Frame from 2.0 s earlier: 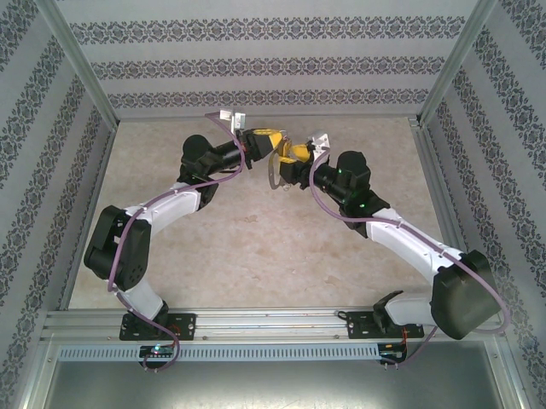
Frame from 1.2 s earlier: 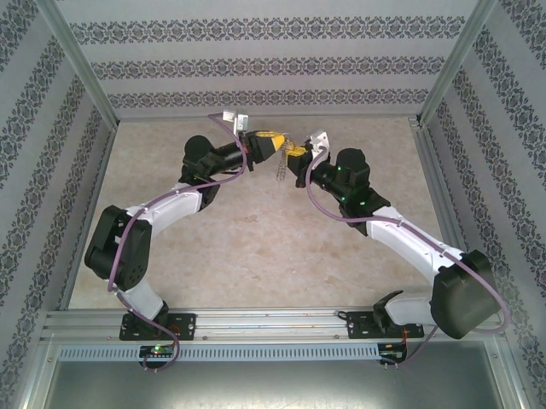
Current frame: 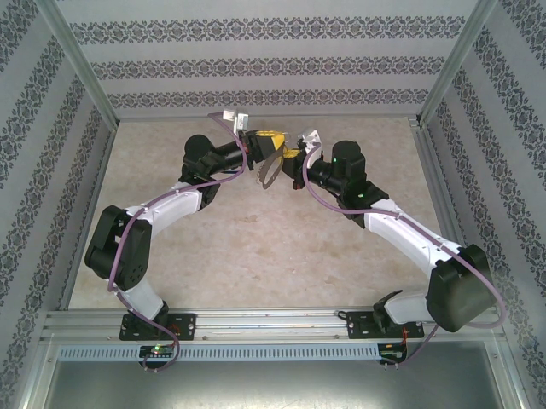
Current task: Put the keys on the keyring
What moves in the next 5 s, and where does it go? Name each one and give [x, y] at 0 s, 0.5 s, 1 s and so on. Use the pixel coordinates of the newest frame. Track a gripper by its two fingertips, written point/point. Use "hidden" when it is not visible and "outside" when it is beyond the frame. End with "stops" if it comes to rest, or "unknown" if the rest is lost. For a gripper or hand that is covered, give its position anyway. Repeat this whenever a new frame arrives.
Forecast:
metal keyring plate with small rings: [271, 168] [270, 167] [282, 163] [283, 162] stops
robot's right gripper: [278, 157]/[278, 157] [276, 160]/[284, 153] [304, 155]/[314, 148] [301, 144]/[310, 140] [297, 133]/[303, 130] [291, 134]/[296, 131] [290, 135]/[293, 133] [289, 137]/[289, 137] stops

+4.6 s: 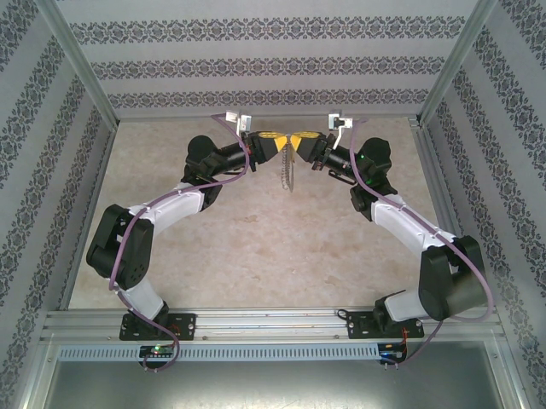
metal keyring plate with small rings: [288, 167] [286, 165] [284, 163] [288, 167] [293, 171] [283, 178] [283, 186] stops
key with yellow tag: [292, 154] [290, 153] [289, 151] [290, 154] [290, 158] [288, 167] [283, 172] [284, 172] stops
robot's left gripper: [285, 138]/[285, 138] [285, 138]/[285, 138] [285, 138]/[285, 138] [285, 138]/[285, 138] [277, 135]/[281, 143] [274, 143]/[278, 152] [276, 156]/[278, 163] [277, 160]/[279, 166] [282, 165]/[282, 167] stops
robot's right gripper: [292, 137]/[293, 136] [292, 138]/[292, 138] [288, 140]/[290, 138] [289, 139]/[289, 139] [293, 146]/[293, 145] [293, 155]/[293, 155] [283, 167]/[283, 167] [283, 167]/[283, 167] [283, 166]/[284, 165] [284, 164]/[284, 164] [288, 158]/[291, 155]

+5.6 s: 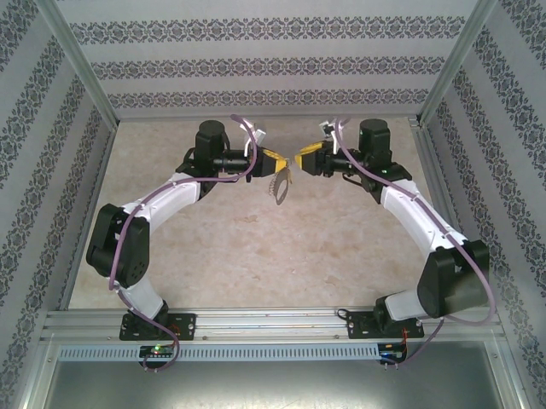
metal keyring plate with small rings: [280, 183] [280, 173] [280, 170] [281, 171] [284, 171] [288, 169] [289, 167] [291, 167] [289, 168] [286, 169] [282, 170]
key with yellow tag: [289, 176] [290, 165] [289, 159] [288, 159] [288, 159] [291, 156] [290, 156] [293, 155] [292, 156] stops
robot's left gripper: [285, 163]/[285, 163] [283, 151]/[283, 151] stops
robot's right gripper: [296, 158]/[301, 153] [298, 164]/[306, 160] [286, 170]/[296, 164] [290, 171]/[301, 165] [286, 172]/[300, 164] [285, 164]/[297, 157] [286, 163]/[299, 156] [288, 162]/[299, 155] [284, 167]/[296, 157] [289, 161]/[300, 153] [286, 161]/[297, 152]

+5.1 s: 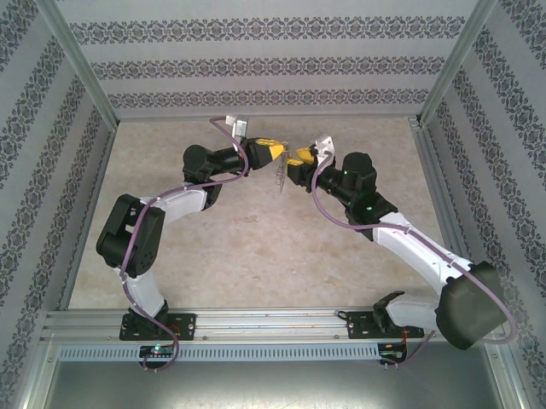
metal keyring plate with small rings: [282, 170] [284, 171] [287, 171] [289, 173] [291, 174] [290, 175] [288, 177] stops
robot's left gripper: [282, 147]/[282, 147] [283, 147]/[283, 147] [284, 150]/[284, 150] [284, 152]/[284, 152] [287, 156]/[287, 156] stops

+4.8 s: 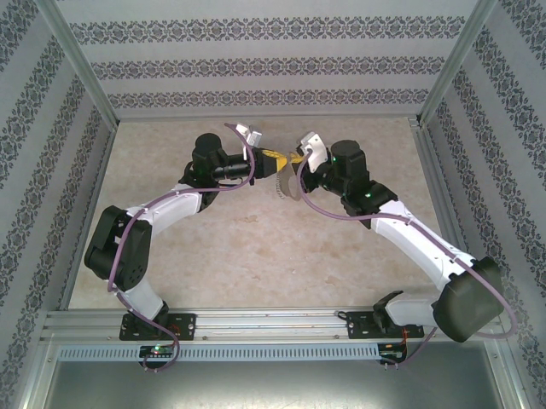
metal keyring plate with small rings: [288, 179] [288, 182] [289, 182] [291, 181] [291, 180] [283, 174] [272, 167] [258, 175] [259, 193] [261, 200] [262, 203]
key with yellow tag: [295, 158] [293, 161] [295, 160] [297, 159] [299, 158] [296, 153] [284, 149] [277, 164] [285, 195] [285, 207] hidden
robot's left gripper: [286, 160]/[286, 160] [285, 160]/[285, 160] [286, 159]/[286, 159] [288, 161]/[288, 161] [284, 154]/[288, 161] [261, 145]/[276, 160] [224, 139]/[247, 147] [218, 140]/[241, 147] [221, 146]/[243, 153] stops
robot's right gripper: [292, 161]/[292, 161] [289, 164]/[290, 164] [291, 163]/[292, 163] [298, 161]/[298, 160] [297, 161]/[298, 160] [294, 158]/[294, 157] [278, 147]/[278, 147] [275, 164]/[276, 164] [284, 199]/[285, 199] [284, 213]/[285, 213] [280, 222]/[294, 216]

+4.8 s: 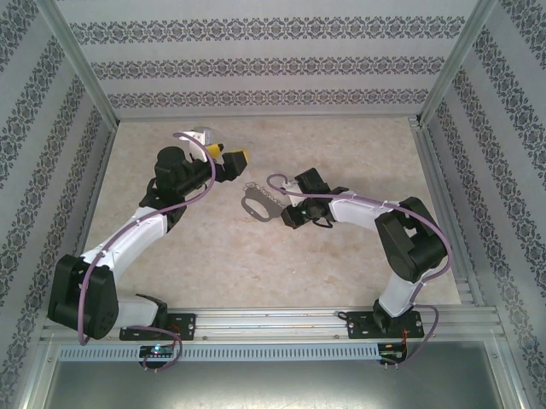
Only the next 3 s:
robot's left gripper: [223, 146]/[246, 151] [221, 143]/[245, 149] [203, 155]/[231, 162] [179, 178]/[210, 183] [171, 176]/[203, 178] [160, 183]/[192, 184] [165, 196]/[195, 199]
robot's right gripper: [285, 219]/[287, 217] [293, 205]/[318, 197] [335, 180]/[366, 181] [364, 175]/[396, 182] [366, 182]/[397, 188] [361, 180]/[391, 185] [356, 185]/[385, 186]

